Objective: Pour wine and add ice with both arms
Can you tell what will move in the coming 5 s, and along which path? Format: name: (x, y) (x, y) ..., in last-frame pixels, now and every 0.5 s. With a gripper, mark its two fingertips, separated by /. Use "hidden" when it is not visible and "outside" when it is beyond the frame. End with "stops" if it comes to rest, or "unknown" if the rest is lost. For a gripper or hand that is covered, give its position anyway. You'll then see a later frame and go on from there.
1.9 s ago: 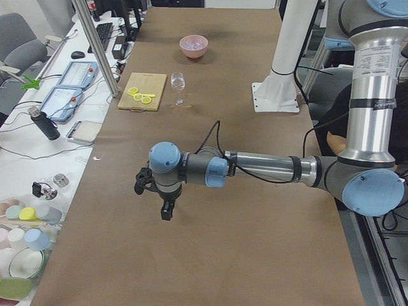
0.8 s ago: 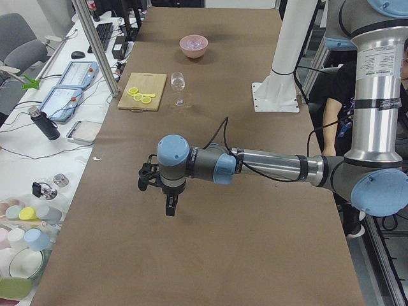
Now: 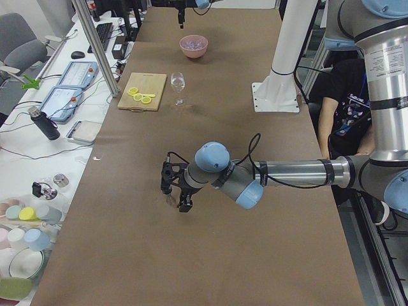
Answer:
clear ice cube: (192, 47) (192, 47) (192, 47) (192, 47) (192, 47) (192, 47) (192, 47) (191, 43) (191, 38) (190, 33) (187, 31)
robot's left gripper: (179, 207)/(180, 184) (177, 201)/(178, 179) (174, 195)/(175, 175) (171, 190)/(173, 171) (169, 197)/(170, 178) (165, 199)/(167, 180) (164, 200)/(165, 182) (165, 202)/(165, 184) (168, 205)/(168, 186) (167, 206)/(167, 189) (166, 204)/(165, 188)
robot's right gripper: (182, 30)/(184, 24) (187, 39)/(188, 33) (192, 44)/(192, 39) (195, 49)/(196, 44) (196, 51)/(196, 47) (194, 52)/(194, 49) (193, 50)/(193, 48) (193, 44)/(193, 43) (192, 36)/(192, 34) (189, 33)/(189, 31) (186, 32)/(187, 30)

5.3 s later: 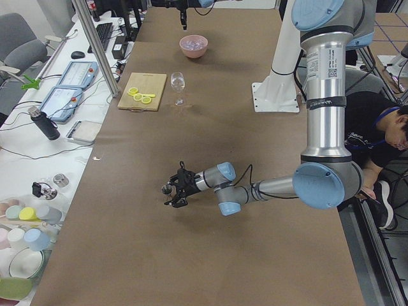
steel jigger: (168, 194) (168, 194) (168, 194) (168, 194) (169, 187) (171, 177) (172, 166) (172, 148) (170, 125) (171, 107) (172, 90)
clear ice cube: (185, 29) (184, 28) (184, 27) (184, 27) (183, 26) (181, 25) (180, 24) (179, 23) stops
robot's left gripper: (165, 204)/(164, 188) (164, 204)/(163, 190) (165, 206)/(164, 194) (163, 203)/(163, 195) (162, 198)/(161, 194) (162, 191)/(163, 187) (166, 174)/(166, 170) (167, 155)/(168, 152) (162, 130)/(164, 128) (163, 110)/(164, 108) (166, 94)/(168, 92)
robot's right gripper: (186, 31)/(186, 29) (185, 30)/(185, 28) (185, 29)/(185, 27) (184, 29)/(185, 27) (184, 29)/(184, 27) (182, 28)/(182, 27) (180, 27)/(181, 25) (179, 25)/(180, 23) stops

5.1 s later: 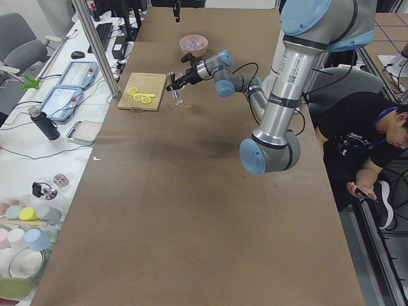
steel jigger: (173, 85) (175, 83) (176, 81) (178, 80) (177, 79) (176, 79) (176, 79) (177, 79) stops
robot's left gripper: (167, 91)/(168, 90) (171, 84)/(172, 83) (173, 84)/(174, 83) (172, 85)/(174, 85) (171, 84)/(172, 84) (171, 85)/(172, 85) (171, 86)/(172, 87) (171, 85)/(172, 86) (174, 84)/(175, 85) stops

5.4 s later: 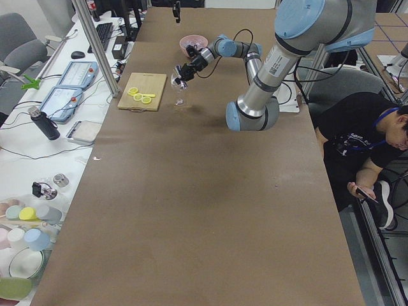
steel jigger: (180, 77) (180, 75) (179, 73) (168, 77) (153, 94) (137, 127) (136, 157) (142, 177) (149, 191) (156, 192) (161, 193)
clear ice cube: (178, 22) (178, 23) (178, 23) (177, 28) (176, 40) (176, 59) (176, 69) (176, 73) (176, 75) (177, 82) (178, 85)
robot's left gripper: (176, 83)/(177, 84) (175, 81)/(176, 82) (174, 80)/(175, 80) (164, 81)/(165, 80) (148, 94)/(149, 92) (130, 128)/(131, 125) (128, 166)/(129, 162) (136, 188)/(137, 184) (143, 196)/(143, 192) (152, 197)/(152, 193) (156, 197)/(157, 193)
robot's right gripper: (178, 24)/(179, 23) (178, 24)/(179, 23) (178, 25)/(179, 23) (176, 28)/(177, 26) (177, 39)/(179, 38) (176, 58)/(178, 56) (176, 72)/(178, 70) (177, 76)/(179, 74) (176, 77)/(180, 72) (172, 66)/(178, 60) (169, 48)/(174, 43)

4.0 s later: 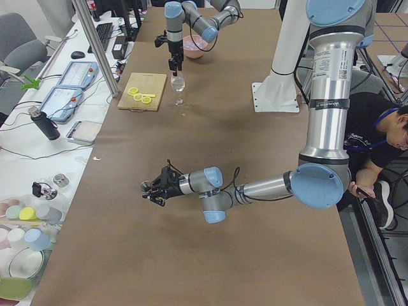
steel jigger: (149, 192) (157, 192) (161, 193) (164, 193) (165, 194) stops
clear ice cube: (176, 75) (177, 83) stops
robot's left gripper: (143, 197)/(144, 192) (152, 197)/(152, 193) (156, 197)/(157, 193) (158, 198)/(159, 194) (160, 198)/(160, 194) (160, 198)/(160, 194) (161, 202)/(163, 187) (165, 200)/(167, 183) (169, 199)/(172, 181) (170, 202)/(172, 185) (168, 204)/(170, 185)
robot's right gripper: (176, 77)/(180, 72) (172, 66)/(178, 59) (169, 48)/(174, 42) (169, 28)/(172, 23) (177, 12)/(178, 7) (187, 7)/(188, 2) (188, 6)/(189, 1) (188, 5)/(188, 0) stops

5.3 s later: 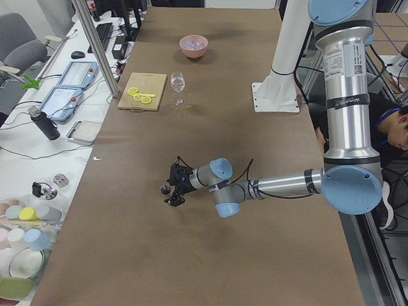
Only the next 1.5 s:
robot's left gripper: (166, 201)/(168, 183) (161, 201)/(165, 182) (154, 212)/(160, 194) (153, 227)/(162, 208)

